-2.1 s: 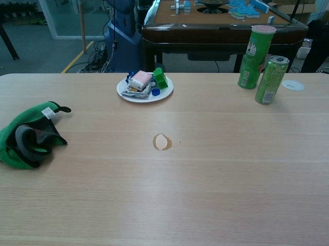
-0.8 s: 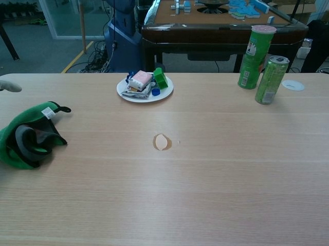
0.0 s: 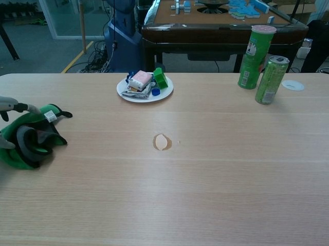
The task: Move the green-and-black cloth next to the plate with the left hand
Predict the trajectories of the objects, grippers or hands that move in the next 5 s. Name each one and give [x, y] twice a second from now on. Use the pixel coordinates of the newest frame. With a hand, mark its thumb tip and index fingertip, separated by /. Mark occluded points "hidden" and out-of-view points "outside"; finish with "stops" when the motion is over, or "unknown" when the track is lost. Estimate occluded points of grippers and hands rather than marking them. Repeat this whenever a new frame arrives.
green-and-black cloth: [31, 137] [31, 137] [22, 145] [47, 131] [101, 125] [133, 135] [145, 148] [141, 146] [134, 143] [149, 158] [148, 159]
left robot hand: [14, 147]/[40, 113] [29, 140]/[43, 119] [26, 144]/[37, 128] [57, 121]/[63, 105] [112, 110]/[115, 93] [147, 121]/[150, 104] [162, 139]/[166, 122] [152, 138]/[156, 120] [145, 136]/[148, 118] [166, 155]/[173, 137] [160, 157]/[167, 138]

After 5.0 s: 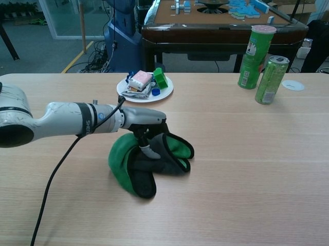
green-and-black cloth: [148, 159] [132, 144] [145, 154] [151, 159] [133, 143] [113, 124] [94, 110] [97, 114] stops
left robot hand: [160, 157]/[167, 138] [141, 139]/[145, 120] [161, 152]/[167, 133] [167, 158]/[173, 139] [140, 136]/[145, 118] [113, 111]/[116, 93] [94, 98]/[97, 80] [82, 97]/[101, 76] [61, 92]/[78, 59] outside outside

